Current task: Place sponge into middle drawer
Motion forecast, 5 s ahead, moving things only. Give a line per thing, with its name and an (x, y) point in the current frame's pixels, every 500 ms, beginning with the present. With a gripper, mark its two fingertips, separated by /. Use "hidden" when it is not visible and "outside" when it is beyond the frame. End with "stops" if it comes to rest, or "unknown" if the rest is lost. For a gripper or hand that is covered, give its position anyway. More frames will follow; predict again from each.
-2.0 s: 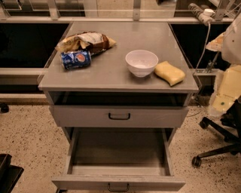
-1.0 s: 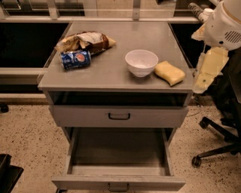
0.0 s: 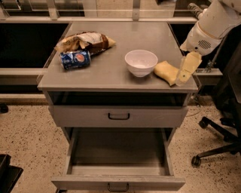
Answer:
yellow sponge: (170, 73) (170, 73) (170, 73) (170, 73) (170, 73) (169, 71) (168, 68) (168, 68) (170, 68) (184, 75) (193, 87)
robot gripper: (179, 84)/(178, 70) (178, 84)/(177, 70) (173, 83)/(173, 70) (174, 86)/(174, 72) (173, 87)/(175, 72) (174, 85)/(175, 72) (175, 80)/(177, 74) (176, 79)/(178, 74) (178, 78)/(179, 74) (194, 87)/(195, 82) (203, 103)/(203, 98)

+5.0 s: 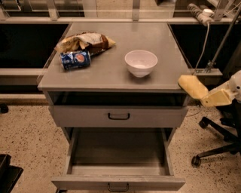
yellow sponge: (193, 87) (193, 87) (193, 98) (187, 124) (179, 140) (174, 143) (155, 149) (141, 153) (131, 154) (132, 150) (133, 149)
robot gripper: (203, 103)/(203, 98) (203, 103)/(204, 98) (202, 115)/(203, 110) (197, 141)/(197, 137) (189, 156)/(189, 152) (183, 159)/(183, 154) (164, 162)/(164, 159) (150, 165)/(149, 162) (140, 165)/(139, 162) (140, 162)/(139, 158) (140, 160)/(139, 157)

